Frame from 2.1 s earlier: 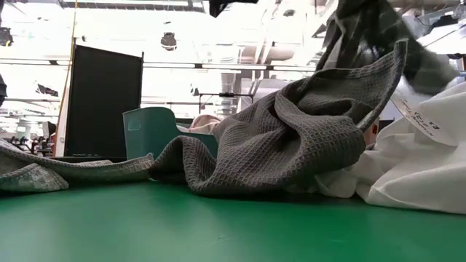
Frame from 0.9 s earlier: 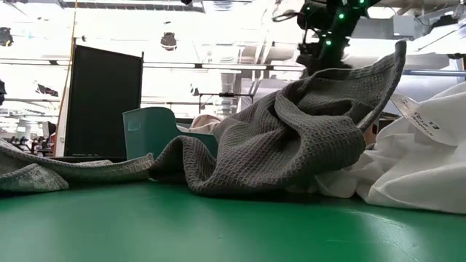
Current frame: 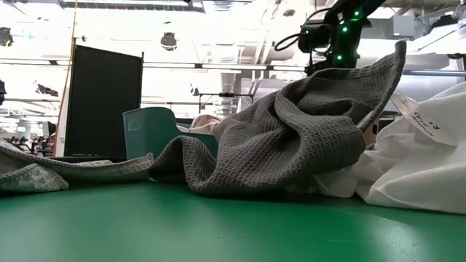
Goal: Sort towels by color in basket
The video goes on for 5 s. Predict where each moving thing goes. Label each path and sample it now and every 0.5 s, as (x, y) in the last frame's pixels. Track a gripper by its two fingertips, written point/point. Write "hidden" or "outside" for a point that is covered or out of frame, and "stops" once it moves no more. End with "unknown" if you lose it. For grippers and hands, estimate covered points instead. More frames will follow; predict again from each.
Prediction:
dark gray plaid towel: hidden hidden hidden (337, 96) (335, 95) (334, 95) (332, 98) (330, 104) (329, 108) hidden hidden
robot's left gripper: outside outside outside outside outside (298, 44)/(307, 34) (307, 96)/(316, 89) (286, 100)/(291, 97) (268, 53)/(274, 47) (246, 22)/(251, 14) (243, 25)/(248, 17)
robot's right gripper: (334, 121)/(337, 120) (336, 83)/(345, 83) (324, 58)/(333, 69) (332, 56)/(338, 69) (335, 57)/(342, 68) (314, 39)/(323, 54) (314, 33)/(323, 50) (327, 44)/(333, 57) (295, 94)/(301, 100) (300, 160)/(307, 161) (299, 99)/(307, 104)

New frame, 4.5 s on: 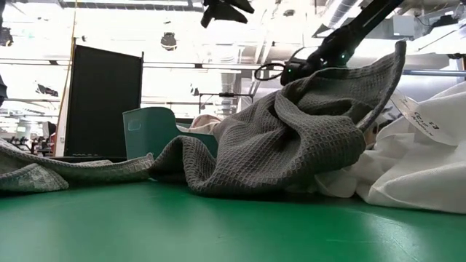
robot's left gripper: (246, 22)/(251, 14) (243, 25)/(248, 17) (235, 11)/(239, 2) outside outside outside outside outside stops
robot's right gripper: (300, 160)/(307, 161) (299, 99)/(307, 104) (283, 99)/(289, 107) (272, 146)/(277, 146) (279, 90)/(279, 90) (337, 97)/(337, 97) (331, 155)/(331, 155) (332, 135)/(334, 135) (360, 101)/(368, 105) (362, 106)/(366, 110) (367, 119)/(367, 119)

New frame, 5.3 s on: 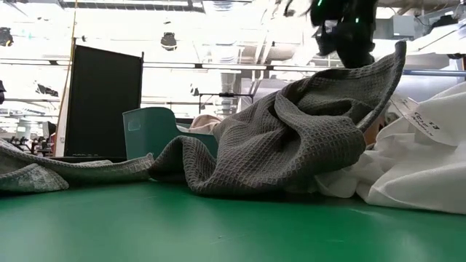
robot's right gripper: (350, 96)/(350, 96) (340, 110)/(340, 110) (351, 154)/(353, 154) (353, 116)/(359, 118) (404, 122)/(409, 114) (400, 131)/(403, 121) (393, 139)/(394, 131) (392, 125)/(393, 124) (349, 110)/(349, 110) (336, 141)/(337, 141) (352, 149)/(356, 148)

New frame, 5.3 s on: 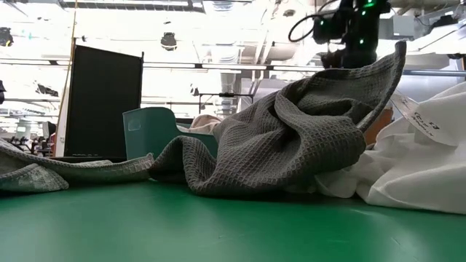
orange basket: (332, 136) (332, 136) (333, 136) (337, 136) (340, 136) stops
robot's left gripper: outside outside outside outside outside outside outside outside outside outside (194, 14)/(198, 7)
robot's right gripper: (355, 113)/(360, 114) (298, 105)/(309, 107) (313, 168)/(319, 164) (327, 118)/(336, 117) (368, 149)/(379, 146) (374, 145)/(383, 141) (347, 108)/(360, 108) (317, 150)/(328, 150) (313, 118)/(325, 118) (311, 110)/(321, 112) (302, 157)/(313, 156)

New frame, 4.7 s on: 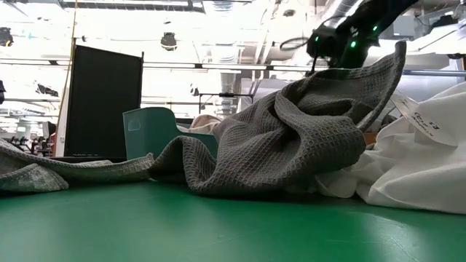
gray waffle-weave towel: (288, 135) (288, 135) (288, 135) (288, 135) (288, 135) (288, 135) (287, 136) (283, 138) (281, 123) (289, 96) (285, 77)
orange basket: (345, 136) (339, 136) (337, 136) stops
robot's left gripper: outside (195, 14)/(198, 6) (194, 13)/(198, 6) (194, 11)/(197, 3) (193, 12)/(196, 4) (199, 12)/(203, 3) (262, 58)/(266, 45) (269, 145)/(273, 138) (277, 86)/(277, 86) outside outside
robot's right gripper: (315, 130)/(326, 131) (285, 151)/(296, 151) (271, 130)/(283, 132) (289, 153)/(301, 153) (279, 132)/(290, 134) (290, 75)/(299, 79) (322, 40)/(331, 53) (341, 32)/(351, 46) (348, 33)/(359, 48) (331, 9)/(335, 28) outside/(280, 12)

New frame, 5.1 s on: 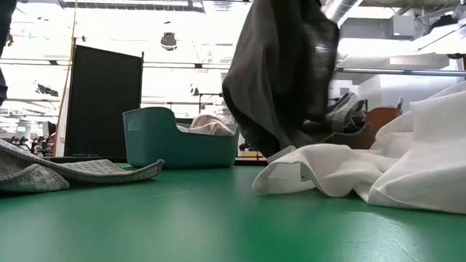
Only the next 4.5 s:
dark gray plaid towel: (335, 121) (335, 121) (335, 121) (335, 121) (335, 121) (335, 122) (334, 126) (333, 128) (333, 129) (333, 132)
gray waffle-weave towel: (284, 73) (284, 71) (285, 69) (308, 67) (337, 64) (350, 66) (340, 75) (337, 85) (339, 95) (336, 113)
robot's right gripper: outside/(271, 14) (255, 1)/(256, 3) outside outside outside outside (314, 23)/(315, 23) (279, 37)/(280, 37) (351, 95)/(352, 95) (360, 140)/(360, 140)

